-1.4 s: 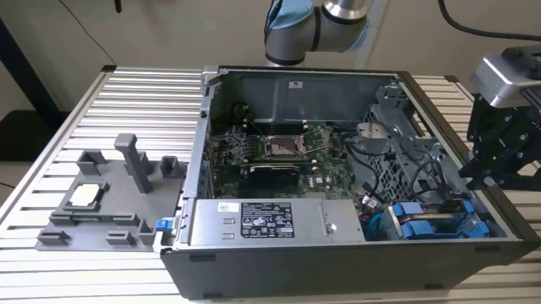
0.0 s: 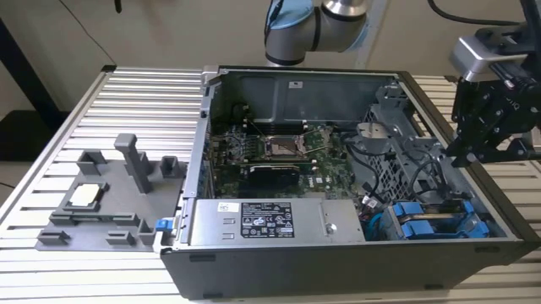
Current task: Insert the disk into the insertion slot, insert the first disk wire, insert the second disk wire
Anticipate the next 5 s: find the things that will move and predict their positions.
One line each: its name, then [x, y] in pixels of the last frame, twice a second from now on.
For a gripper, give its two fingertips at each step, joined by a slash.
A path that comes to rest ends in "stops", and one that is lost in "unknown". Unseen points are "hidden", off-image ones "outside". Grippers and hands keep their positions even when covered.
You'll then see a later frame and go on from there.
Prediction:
gripper: [453, 153]/[460, 163] [448, 146]/[454, 156] [445, 142]/[451, 152] [445, 142]/[451, 152] [441, 142]/[447, 152] [436, 143]/[441, 152] [429, 143]/[435, 152] [424, 143]/[429, 153] [416, 143]/[421, 153] [405, 144]/[410, 154] [396, 145]/[401, 155]

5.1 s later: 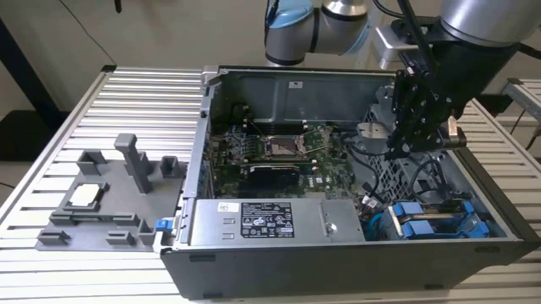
gripper: [395, 146]/[399, 155] [387, 147]/[392, 157] [384, 150]/[388, 159] stops

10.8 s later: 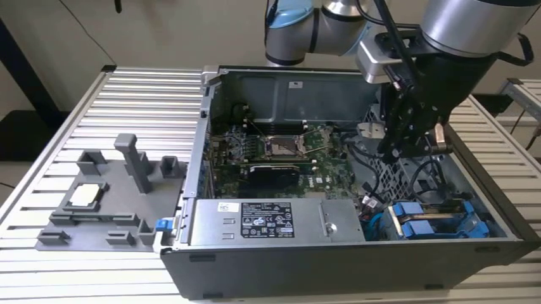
black disk cable: [366, 163] [366, 163] [366, 163] [367, 163] [367, 163] [368, 163] [370, 164] [371, 164] [373, 165] stops
gripper: [385, 152]/[389, 160] [387, 152]/[391, 161] [387, 153]/[391, 161] [387, 154]/[391, 162] [387, 154]/[391, 161] [388, 156]/[390, 159] [389, 156]/[390, 159] [390, 157]/[392, 160] [394, 162]/[396, 165] stops

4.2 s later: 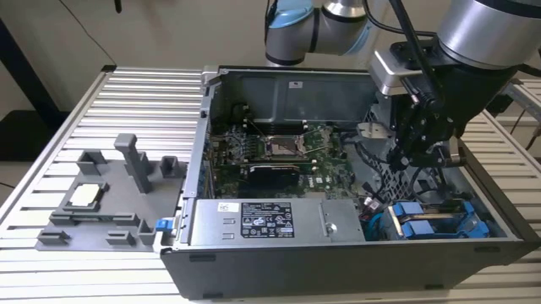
black disk cable: [374, 165] [376, 165] [378, 166] [380, 167] [385, 170] [388, 171] [390, 172] [394, 173] [398, 174] [401, 175] [403, 175]
gripper: [395, 163]/[397, 166] [396, 163]/[398, 166] [398, 164]/[400, 168] [404, 171]/[406, 174] [409, 180]/[411, 183] [411, 183]/[414, 187] [414, 185]/[416, 189] [419, 188]/[421, 192] [426, 190]/[428, 194] [431, 191]/[433, 195] [433, 192]/[435, 196]

